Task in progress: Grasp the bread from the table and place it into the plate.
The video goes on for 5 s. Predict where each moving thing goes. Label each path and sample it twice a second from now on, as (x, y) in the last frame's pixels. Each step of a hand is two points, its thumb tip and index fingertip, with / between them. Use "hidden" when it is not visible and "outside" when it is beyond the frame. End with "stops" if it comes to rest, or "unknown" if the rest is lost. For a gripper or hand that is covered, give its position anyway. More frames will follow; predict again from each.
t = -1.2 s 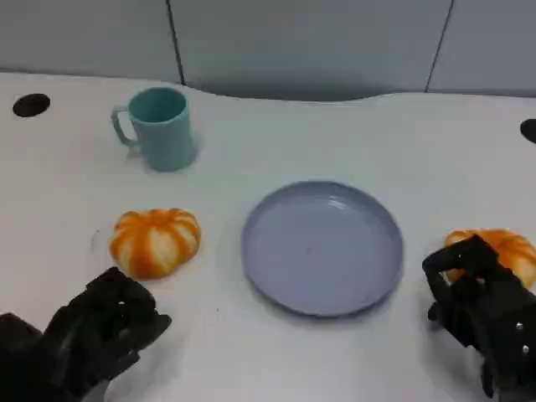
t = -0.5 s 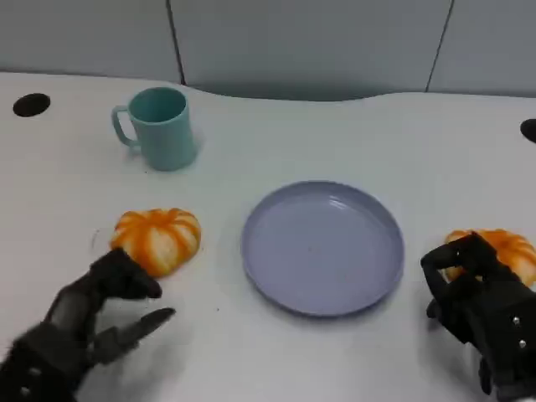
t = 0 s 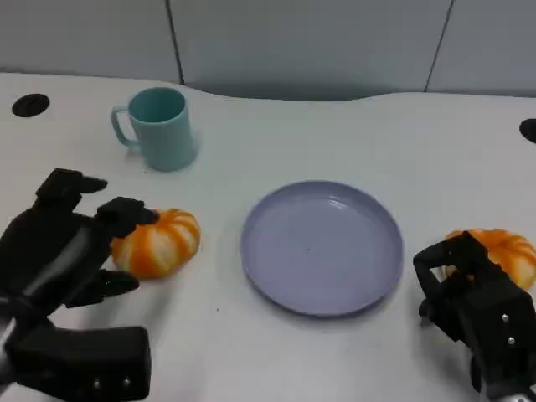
orange striped ring bread: (155, 243) (155, 243) (154, 243) (148, 244) (143, 243) (148, 224) (213, 147) (268, 171) (317, 224) (318, 243) (316, 258)
left black robot hand: (136, 283)/(156, 217) (136, 273)/(152, 205) (143, 262)/(158, 199) (150, 258)/(170, 211) (144, 261)/(157, 221) (153, 246)/(155, 209) (222, 188)/(214, 132) (268, 205)/(272, 154) (306, 245)/(326, 206) (274, 232)/(289, 184) (228, 219)/(236, 150)
right black robot hand: (423, 312)/(439, 304) (418, 312)/(433, 306) (415, 314)/(429, 309) (418, 322)/(432, 314) (420, 325)/(435, 317) (420, 324)/(436, 317) (417, 320)/(432, 313) stops

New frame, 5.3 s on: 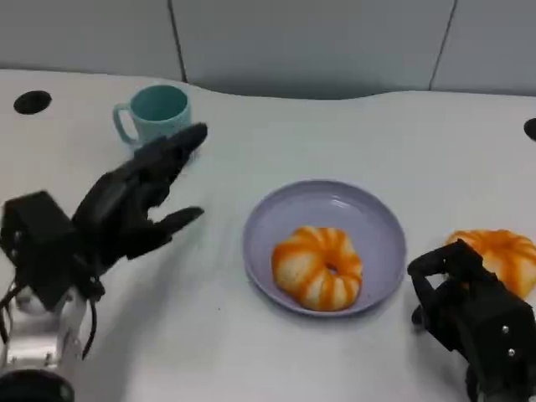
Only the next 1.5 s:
left black robot hand: (201, 211)/(204, 130) (167, 301)/(161, 270) (179, 328)/(160, 313) (177, 318)/(158, 304)
right black robot hand: (417, 318)/(431, 312) (420, 318)/(435, 312) (432, 315)/(446, 307) (435, 308)/(450, 301)

